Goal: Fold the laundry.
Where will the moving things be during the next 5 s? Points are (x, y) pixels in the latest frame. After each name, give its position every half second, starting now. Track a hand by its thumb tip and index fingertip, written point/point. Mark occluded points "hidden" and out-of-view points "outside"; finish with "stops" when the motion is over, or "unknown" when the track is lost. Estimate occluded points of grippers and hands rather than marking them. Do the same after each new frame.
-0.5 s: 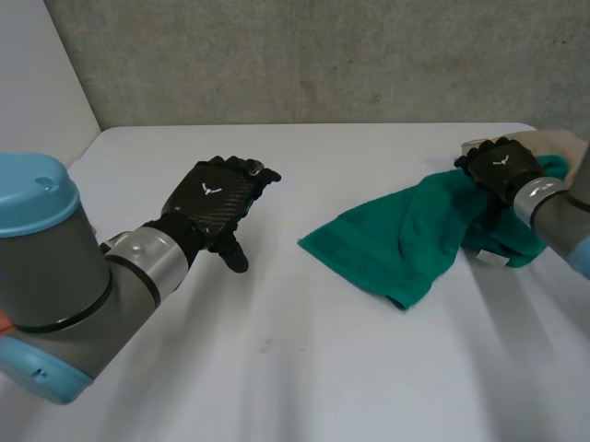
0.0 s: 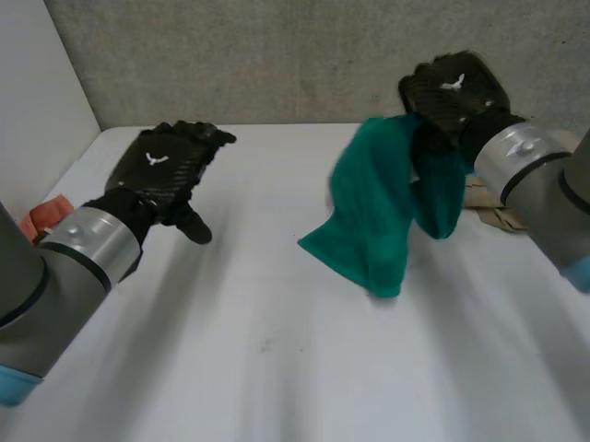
green towel: (385, 201) (371, 230) (357, 259) (348, 256) (318, 129) (323, 208) (324, 255) (325, 254) (325, 253) (322, 254) (342, 201)
left robot hand: (205, 238)/(232, 139) (221, 260)/(250, 173) (238, 282)/(267, 207) (252, 291)/(279, 226) (194, 99)/(200, 81) (217, 247)/(228, 216) (180, 316)/(206, 235) (187, 318)/(209, 278) (185, 289)/(198, 266) (178, 268)/(195, 241) (176, 238)/(193, 210)
right robot hand: (426, 147)/(409, 112) (418, 178)/(401, 147) (410, 208)/(393, 182) (406, 201)/(388, 178) (466, 55)/(446, 26) (428, 241)/(406, 208) (449, 264)/(405, 196) (431, 283)/(387, 221) (418, 264)/(376, 206) (372, 240)/(330, 207) (432, 186)/(410, 152)

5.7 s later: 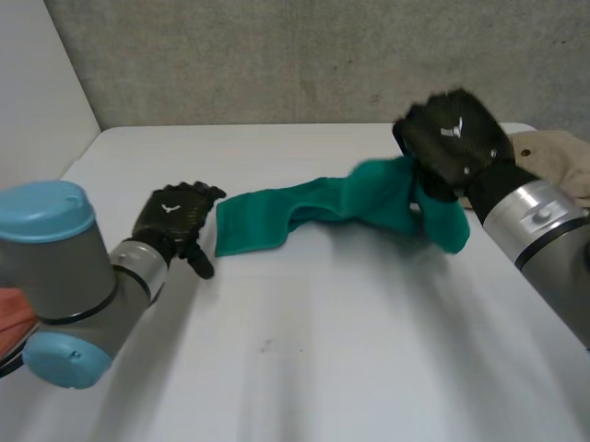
green towel: (346, 204) (372, 189) (343, 191) (308, 181) (305, 187) (314, 234) (314, 234) (310, 256) (311, 278) (304, 223) (285, 82)
left robot hand: (207, 274)/(223, 194) (215, 268)/(222, 229) (166, 193)/(171, 178) (128, 150)/(138, 136) (133, 210)/(145, 194) (145, 265)/(154, 244) (130, 271)/(142, 249) (112, 283)/(129, 261) (138, 276)/(157, 255) (127, 235)/(144, 215) (86, 102)/(99, 83)
right robot hand: (430, 187)/(407, 155) (437, 84)/(420, 50) (453, 91)/(438, 64) (445, 144)/(429, 116) (447, 196)/(423, 150) (456, 237)/(420, 180) (480, 241)/(450, 216) (527, 271)/(498, 251) (501, 280)/(471, 259) (501, 239)/(474, 215) (498, 95)/(485, 68)

